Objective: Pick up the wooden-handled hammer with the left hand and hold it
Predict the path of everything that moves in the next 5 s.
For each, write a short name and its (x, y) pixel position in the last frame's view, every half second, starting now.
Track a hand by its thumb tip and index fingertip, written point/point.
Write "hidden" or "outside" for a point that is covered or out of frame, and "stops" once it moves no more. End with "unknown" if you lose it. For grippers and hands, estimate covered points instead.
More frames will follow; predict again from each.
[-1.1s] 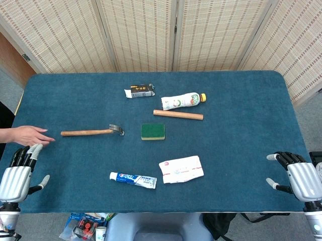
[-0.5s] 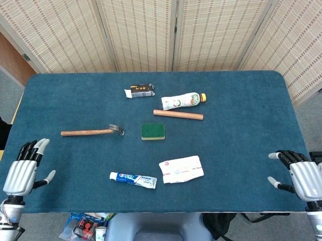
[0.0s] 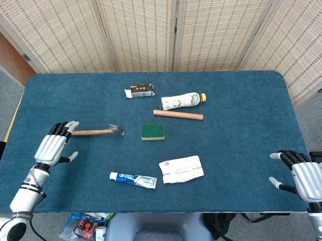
wooden-handled claw hammer: (93, 132) (93, 132) (93, 132) (93, 132) (93, 132) (94, 131) (98, 129) (109, 126) (121, 127) (121, 128) (120, 131)
left robot hand: (77, 152)/(78, 123) (92, 142)/(95, 116) (97, 143)/(100, 124) (100, 138)/(103, 125) (100, 136)/(103, 126) (104, 133)/(106, 125) (110, 131)/(111, 123) (121, 128)/(122, 120) (132, 129)/(135, 122) (133, 130)/(135, 123) (132, 133)/(134, 126)
right robot hand: (270, 178)/(270, 156) (273, 177)/(274, 156) (275, 177)/(276, 155) (277, 177)/(278, 155) (278, 178)/(280, 155) (279, 178)/(281, 156) stops

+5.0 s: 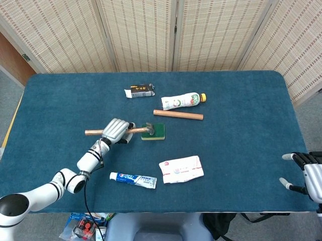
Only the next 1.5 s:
wooden-handled claw hammer: (120, 131) (110, 127) (98, 128) (108, 134)
left robot hand: (132, 133)/(134, 126) (122, 127)/(123, 120) (109, 130)/(111, 118) (113, 141)/(116, 112)

